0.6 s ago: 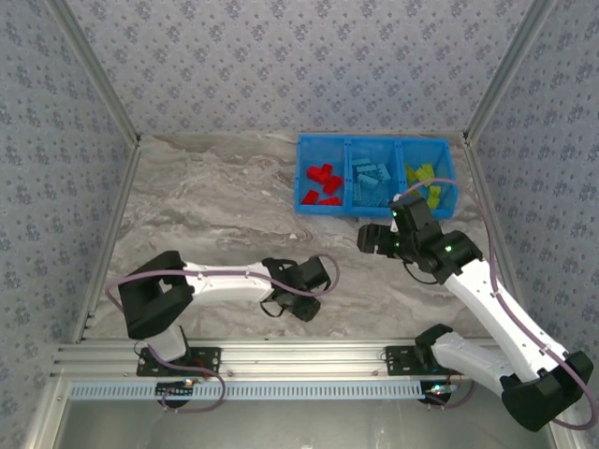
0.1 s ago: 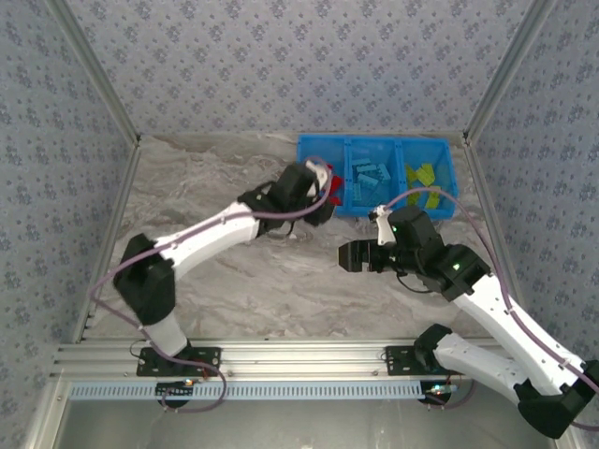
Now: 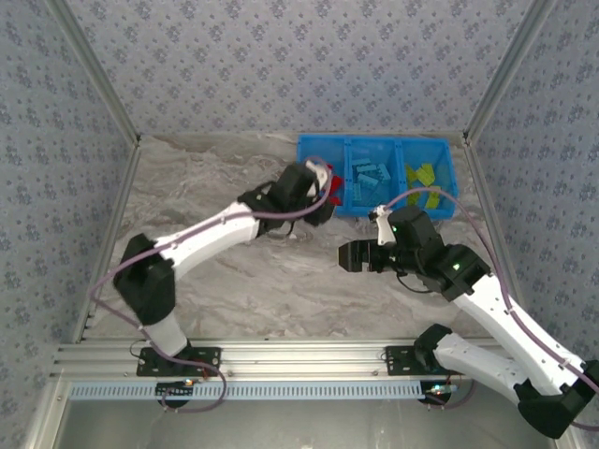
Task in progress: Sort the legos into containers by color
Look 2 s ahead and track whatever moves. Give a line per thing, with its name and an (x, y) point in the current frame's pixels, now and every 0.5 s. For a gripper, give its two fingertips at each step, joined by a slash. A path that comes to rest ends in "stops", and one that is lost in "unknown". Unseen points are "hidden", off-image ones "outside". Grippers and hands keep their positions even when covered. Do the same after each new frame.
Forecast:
robot's left gripper: (315, 202)/(328, 209) (316, 162)/(334, 169) (249, 183)/(276, 191) (155, 239)/(191, 233) (164, 225)/(196, 220)
robot's right gripper: (340, 254)/(366, 252) (352, 253)/(380, 251) (394, 235)/(429, 241) (409, 223)/(438, 228) (405, 216)/(437, 220)

